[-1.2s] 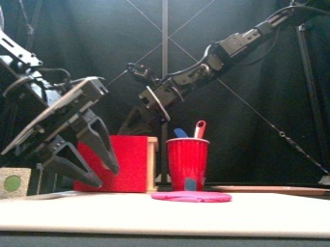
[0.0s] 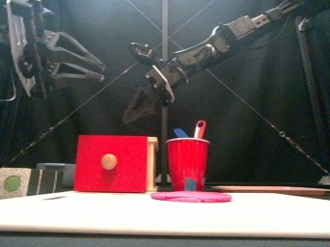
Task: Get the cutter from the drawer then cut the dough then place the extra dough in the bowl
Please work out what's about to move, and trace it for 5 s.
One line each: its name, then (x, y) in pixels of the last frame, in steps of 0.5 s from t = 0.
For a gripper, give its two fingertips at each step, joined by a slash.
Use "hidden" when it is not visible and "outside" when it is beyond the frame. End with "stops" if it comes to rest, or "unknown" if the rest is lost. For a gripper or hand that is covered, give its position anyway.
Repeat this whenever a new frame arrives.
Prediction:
robot's left gripper: (92, 77)/(93, 54) (85, 68)/(85, 57) (80, 65)/(80, 56) (80, 68)/(80, 59) (80, 69)/(79, 60) (80, 69)/(79, 60) (80, 69)/(79, 60) (78, 74)/(78, 66) (77, 78)/(77, 70) (77, 80)/(77, 72) (76, 81)/(77, 73)
robot's right gripper: (126, 112)/(126, 112) (124, 106)/(128, 113) (119, 113)/(125, 119) (113, 118)/(120, 125) (112, 129)/(120, 134) (117, 136)/(124, 139) (121, 137)/(126, 140) (123, 142)/(127, 144) (120, 139)/(123, 141) (117, 135)/(120, 136) (114, 119)/(117, 120)

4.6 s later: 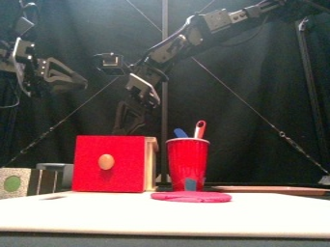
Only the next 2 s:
metal dough cutter with handle: hidden (108, 142) (124, 122) (140, 101) (221, 125)
robot's right gripper: (116, 134)/(118, 135) (114, 116)/(117, 117) (116, 94)/(118, 96) (144, 74)/(145, 77) (216, 94)/(214, 98)

